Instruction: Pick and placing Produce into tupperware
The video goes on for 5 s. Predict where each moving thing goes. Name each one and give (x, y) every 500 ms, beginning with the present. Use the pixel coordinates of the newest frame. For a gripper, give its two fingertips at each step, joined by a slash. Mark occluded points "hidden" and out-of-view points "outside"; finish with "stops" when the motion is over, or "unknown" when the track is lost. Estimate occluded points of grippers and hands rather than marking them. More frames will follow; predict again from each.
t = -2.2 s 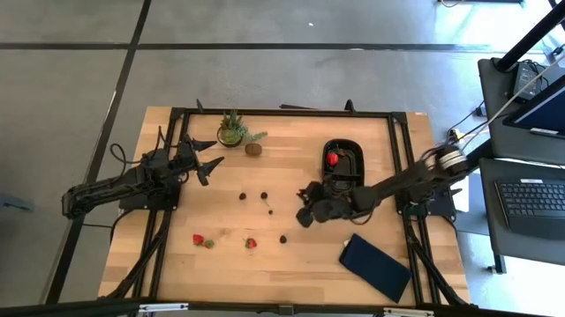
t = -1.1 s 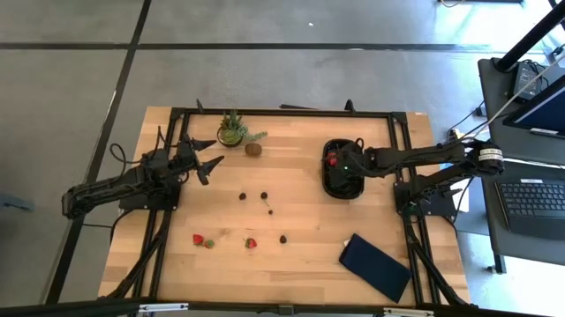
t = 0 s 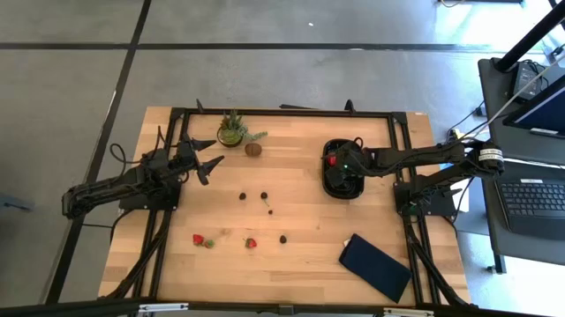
small dark blueberry: (270, 212) (270, 212) (270, 212) (270, 212) (270, 212) (270, 212) (270, 212) (270, 212) (269, 210) (280, 197) (310, 171)
robot's right gripper: (332, 169)/(345, 161) (310, 166)/(319, 154) (286, 191)/(290, 172) (273, 212)/(275, 194) (268, 218)/(269, 201) (269, 216)/(270, 205) (269, 214)/(270, 206) (270, 213)/(270, 207) (270, 212)/(270, 208) (270, 199)/(271, 195) (308, 173)/(310, 170)

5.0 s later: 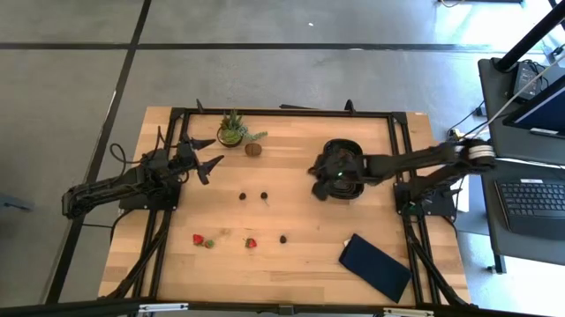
robot's right gripper: (308, 173)/(310, 170) (336, 166)/(339, 164) (338, 168)/(340, 166) (336, 169)/(341, 164) (314, 172)/(318, 165) (304, 190)/(306, 182) (285, 214)/(287, 195) (280, 232)/(282, 212) (281, 244)/(282, 225) (282, 247)/(282, 229) (281, 246)/(281, 231)

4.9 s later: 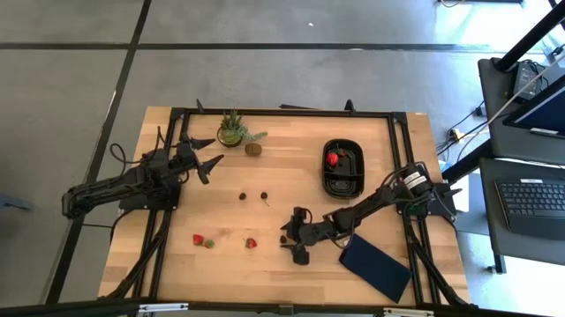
robot's right gripper: (281, 246)/(281, 230) (282, 243)/(282, 232) (281, 236)/(281, 228) (299, 196)/(301, 189) (335, 164)/(338, 158) (342, 162)/(347, 157) (339, 163)/(346, 154) (331, 160)/(340, 148) (298, 166)/(303, 151) (277, 181)/(280, 166) (259, 195)/(261, 181)

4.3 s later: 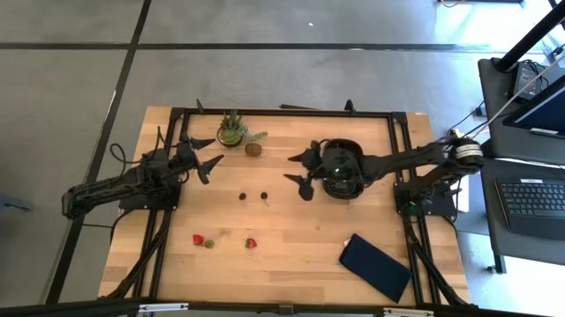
dark cherry with stem: (264, 195) (264, 195) (264, 195) (264, 195) (263, 194) (261, 193) (261, 193) (261, 193) (261, 193) (274, 178) hidden
robot's right gripper: (284, 174)/(288, 159) (265, 190)/(268, 175) (260, 200)/(262, 186) (263, 201)/(265, 189) (264, 199)/(265, 192) (264, 198)/(265, 193) (264, 198)/(265, 194) (264, 198)/(265, 194) (265, 196)/(265, 196) (268, 189)/(268, 189) (328, 162)/(328, 162)

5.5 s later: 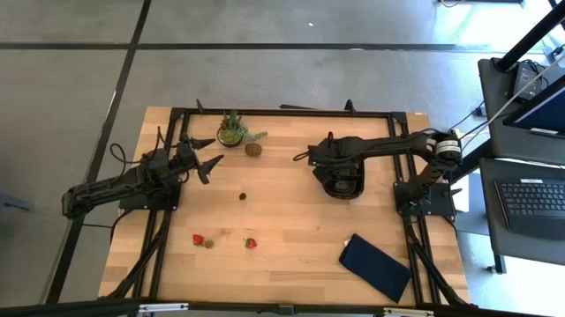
robot's right gripper: (334, 161)/(334, 160) (333, 163)/(337, 159) (311, 149)/(320, 140) (262, 167)/(265, 155) (243, 186)/(246, 174) (237, 200)/(238, 188) (241, 202)/(242, 191) (242, 201)/(243, 193) (242, 200)/(243, 194) (250, 200)/(250, 195) (295, 188)/(296, 182)

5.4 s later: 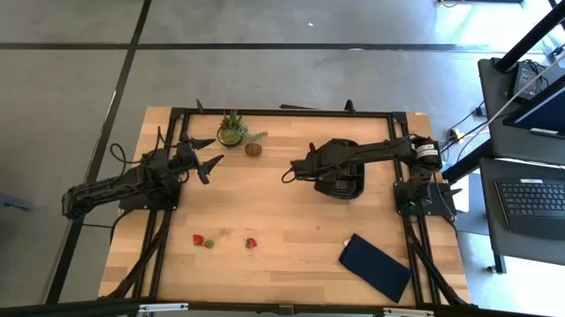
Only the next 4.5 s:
robot's left gripper: (216, 140)/(223, 154) (216, 140)/(223, 154) (216, 140)/(223, 154) (216, 140)/(223, 154) (216, 141)/(223, 154) (215, 139)/(222, 152) (222, 150)/(225, 166) (229, 161)/(229, 178) (245, 177)/(240, 196) (257, 211)/(250, 229)
robot's right gripper: (332, 167)/(334, 161) (347, 169)/(349, 163) (342, 170)/(346, 160) (332, 154)/(338, 139) (319, 155)/(324, 139) (344, 155)/(350, 139) (358, 165)/(362, 149) stops

